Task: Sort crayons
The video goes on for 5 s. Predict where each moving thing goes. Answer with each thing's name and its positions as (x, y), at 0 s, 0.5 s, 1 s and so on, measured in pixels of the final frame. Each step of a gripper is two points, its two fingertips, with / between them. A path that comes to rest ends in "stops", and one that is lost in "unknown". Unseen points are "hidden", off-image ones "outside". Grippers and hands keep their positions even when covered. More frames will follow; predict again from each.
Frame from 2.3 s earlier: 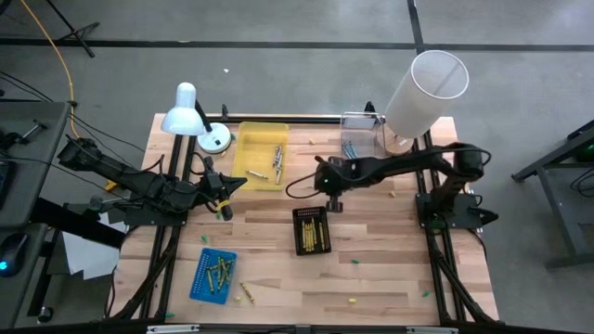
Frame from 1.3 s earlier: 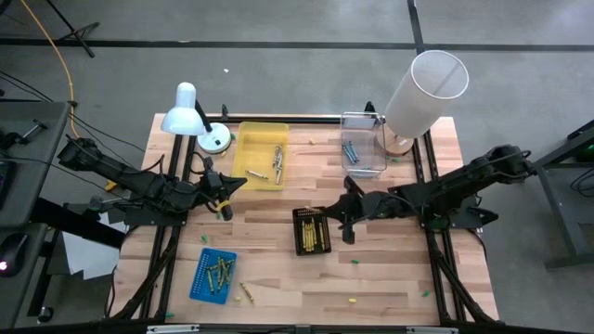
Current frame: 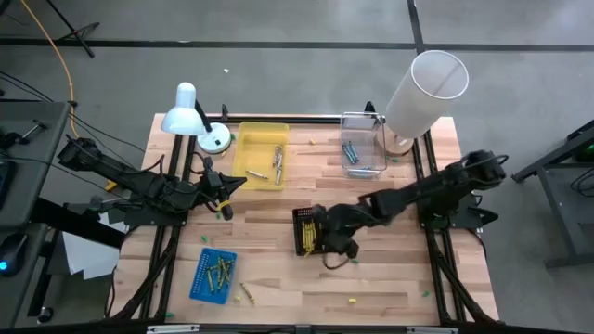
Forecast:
robot's left gripper: (247, 179)/(247, 179) (247, 179)/(247, 179) (247, 179)/(247, 179) (247, 179)/(247, 179) (247, 180)/(247, 180) (247, 180)/(247, 180) (247, 180)/(247, 180) (248, 182)/(248, 182) (250, 184)/(250, 184) (271, 231)/(271, 232) (269, 278)/(264, 287)
robot's right gripper: (314, 244)/(314, 244) (321, 219)/(321, 219) (315, 227)/(315, 227) (312, 226)/(311, 225) (317, 226)/(308, 221) (356, 202)/(353, 191) (339, 203)/(341, 193) (333, 200)/(334, 188) stops

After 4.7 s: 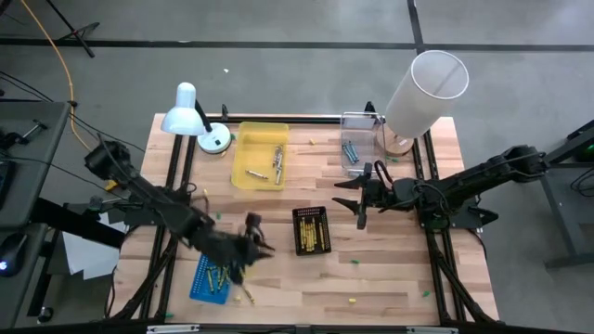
yellow crayon: (247, 292) hidden hidden hidden hidden hidden hidden (290, 217) (288, 199) stops
robot's left gripper: (275, 248)/(274, 252) (263, 289)/(257, 297) (255, 296)/(249, 302) (256, 293)/(251, 300) (253, 288)/(248, 295) (254, 286)/(254, 286) (276, 258)/(276, 258) (291, 212)/(291, 212) (289, 198)/(289, 198) (287, 188)/(287, 188) (286, 195)/(286, 195)
robot's right gripper: (332, 198)/(334, 186) (332, 198)/(334, 186) (332, 198)/(334, 186) (332, 199)/(334, 187) (332, 199)/(334, 187) (332, 199)/(334, 187) (332, 199)/(334, 188) (332, 200)/(334, 188) (322, 202)/(324, 191) (295, 207)/(296, 195) (288, 213)/(288, 200)

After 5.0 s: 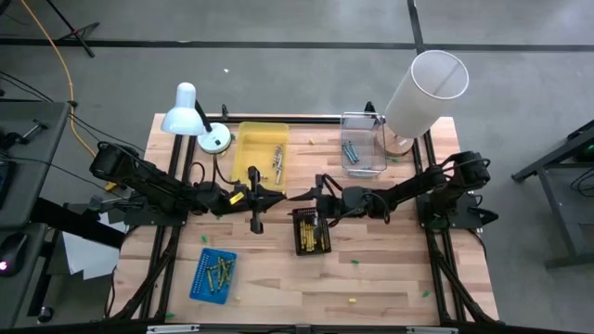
yellow crayon: (285, 197) (287, 201) (297, 204) (297, 204) (299, 205) (303, 207) (308, 220) (312, 233) stops
robot's left gripper: (286, 195)/(286, 195) (287, 201)/(287, 201) (300, 204)/(300, 204) (300, 203)/(300, 203) (297, 196)/(298, 203) (277, 189)/(280, 199) (262, 184)/(265, 195) (262, 184)/(265, 194) (261, 184)/(264, 194) (262, 186)/(264, 197) (262, 190)/(265, 200)
robot's right gripper: (288, 213)/(288, 200) (287, 211)/(288, 199) (288, 215)/(288, 202) (288, 208)/(288, 207) (289, 206)/(289, 206) (291, 205)/(291, 205) (308, 231)/(308, 231) (309, 231)/(310, 231) (308, 237)/(311, 233) (317, 224)/(320, 216) (355, 202)/(361, 193)

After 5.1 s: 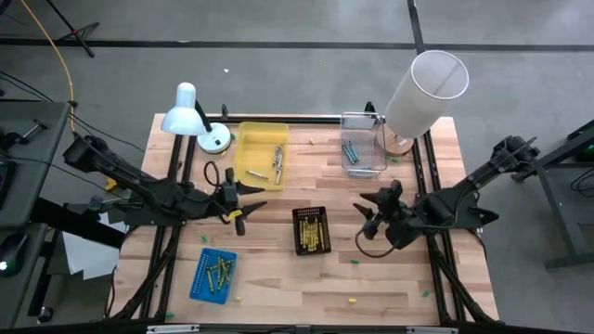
robot's left gripper: (264, 190)/(267, 201) (271, 170)/(272, 176) (248, 196)/(248, 196) (243, 200)/(243, 200) (236, 196)/(236, 196) (236, 195)/(236, 195) (236, 195)/(236, 195) (236, 195)/(236, 195) (236, 195)/(236, 195) (232, 190)/(232, 190) (232, 190)/(232, 190)
robot's right gripper: (354, 203)/(360, 195) (351, 198)/(357, 190) (352, 197)/(358, 188) (357, 199)/(362, 190) (371, 205)/(377, 197) (350, 186)/(351, 185) (359, 190)/(359, 190) (366, 195)/(366, 195) (366, 196)/(366, 196) (367, 196)/(367, 196) (375, 196)/(375, 196)

